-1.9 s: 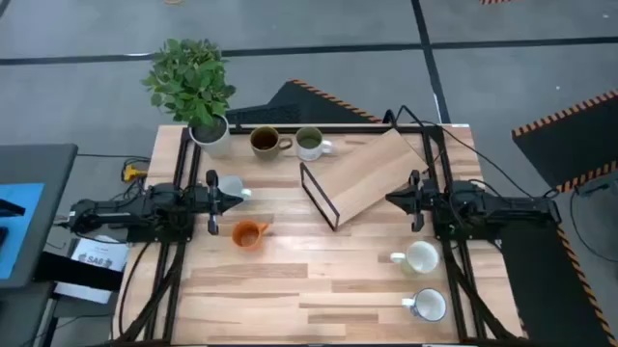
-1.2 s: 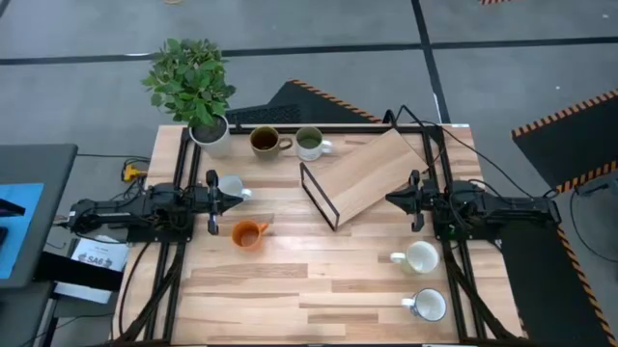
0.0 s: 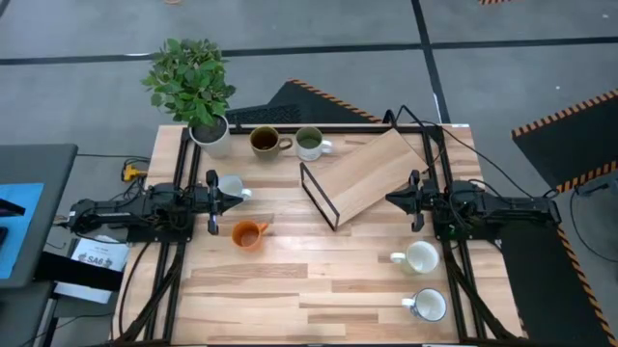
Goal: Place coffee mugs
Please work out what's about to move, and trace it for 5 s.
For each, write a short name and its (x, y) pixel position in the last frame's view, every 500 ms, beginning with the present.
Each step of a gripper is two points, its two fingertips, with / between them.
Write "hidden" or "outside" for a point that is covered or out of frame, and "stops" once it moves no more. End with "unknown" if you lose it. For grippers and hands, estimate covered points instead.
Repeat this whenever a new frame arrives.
pale green mug: (418, 258) (418, 258) (418, 258) (418, 258) (418, 258) (418, 258) (418, 258) (418, 258) (418, 258) (418, 258) (407, 244)
robot's right gripper: (385, 198)/(385, 196) (385, 198)/(385, 196) (385, 198)/(385, 196) (392, 189)/(391, 186) (392, 188)/(392, 186) (405, 227)/(408, 221) (439, 248)/(446, 242) (431, 249)/(439, 243) (425, 245)/(433, 239) (425, 246)/(432, 240) (422, 242)/(423, 241)

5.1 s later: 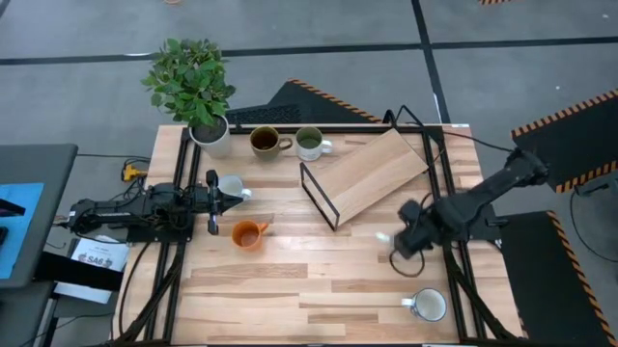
pale green mug: (404, 240) (394, 180) (397, 141) (390, 136) (388, 132) stops
robot's right gripper: (417, 233)/(418, 232) (411, 175)/(412, 174) (412, 140)/(414, 140) (399, 136)/(401, 135) (398, 132)/(404, 131) (394, 130)/(403, 129) (388, 116)/(396, 114) (366, 119)/(373, 116) (377, 95)/(377, 95) (379, 103)/(379, 103) (384, 109)/(384, 109)

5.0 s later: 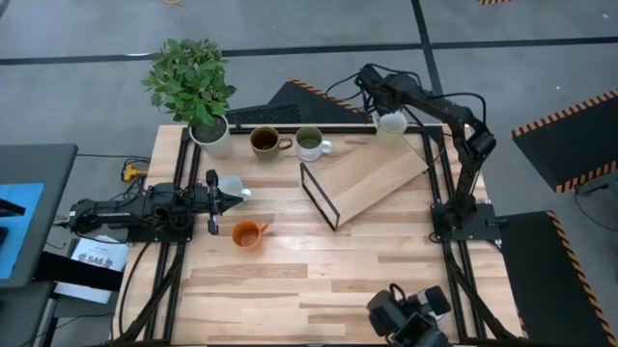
robot's left gripper: (243, 200)/(243, 200) (243, 200)/(243, 200) (243, 200)/(243, 200) (243, 200)/(243, 200) (243, 200)/(243, 200) (243, 200)/(243, 200) (243, 200)/(243, 200) (243, 200)/(243, 200) (242, 198)/(242, 201) (253, 221)/(250, 232) (250, 238)/(250, 238)
robot's right gripper: (384, 109)/(384, 109) (387, 115)/(387, 115) (385, 103)/(386, 103) (362, 133)/(363, 132) (361, 174)/(361, 172) (346, 173)/(346, 171) (348, 196)/(349, 195) (361, 206)/(362, 205) stops

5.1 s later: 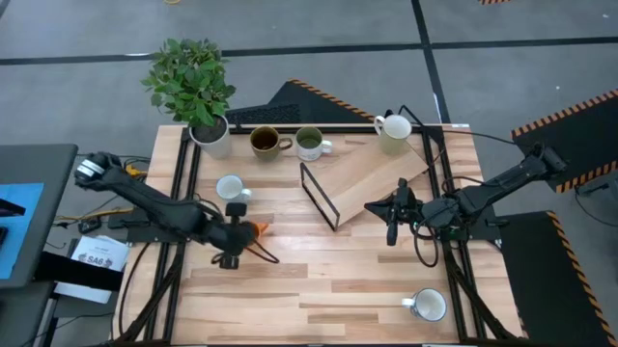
orange mug: (249, 235) (249, 235) (264, 242) (274, 246) (298, 254) (324, 262) (349, 261) (359, 256) stops
robot's left gripper: (251, 239)/(251, 239) (258, 239)/(258, 239) (275, 248)/(275, 248) (286, 248)/(286, 248) (307, 257)/(307, 257) (332, 268)/(332, 268) (361, 265)/(361, 265) (366, 250)/(366, 250) (312, 265)/(312, 265) (289, 251)/(289, 251) (283, 246)/(283, 246)
robot's right gripper: (364, 206)/(365, 205) (364, 206)/(365, 205) (364, 206)/(365, 205) (364, 206)/(365, 205) (364, 206)/(365, 205) (364, 206)/(365, 205) (364, 206)/(365, 205) (365, 207)/(365, 205) (365, 207)/(365, 205) (363, 217)/(364, 211) (358, 243)/(363, 230)

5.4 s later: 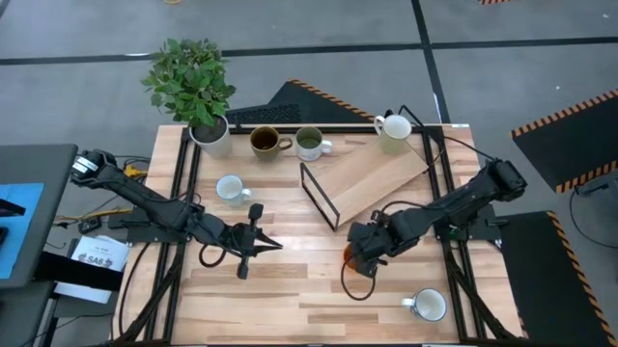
orange mug: (359, 256) (361, 254) (372, 234) (400, 172) (407, 153) (407, 154) stops
robot's right gripper: (360, 253)/(364, 240) (362, 252)/(366, 241) (380, 229)/(381, 228) (408, 163)/(409, 162) (416, 152)/(418, 151) (415, 155)/(417, 155) (415, 155)/(421, 154) (417, 153)/(423, 151) (418, 142)/(425, 141) (392, 152)/(398, 148) (361, 200)/(364, 194)

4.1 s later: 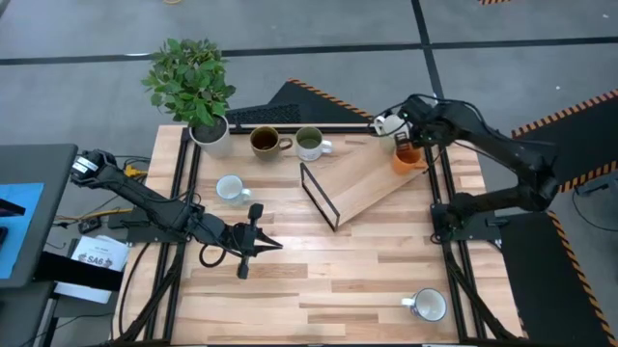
blue and white patterned mug: (427, 305) (427, 305) (427, 305) (427, 305) (427, 305) (427, 305) (427, 305) (427, 305) (427, 305) (414, 293) (382, 231)
robot's right gripper: (418, 141)/(425, 139) (381, 162)/(386, 158) (362, 201)/(365, 195) (368, 241)/(368, 236) (411, 299)/(413, 295) (423, 289)/(427, 284) (427, 291)/(431, 286) (428, 294)/(431, 289) (430, 296)/(432, 290) (424, 290)/(424, 288) (390, 219)/(391, 218)

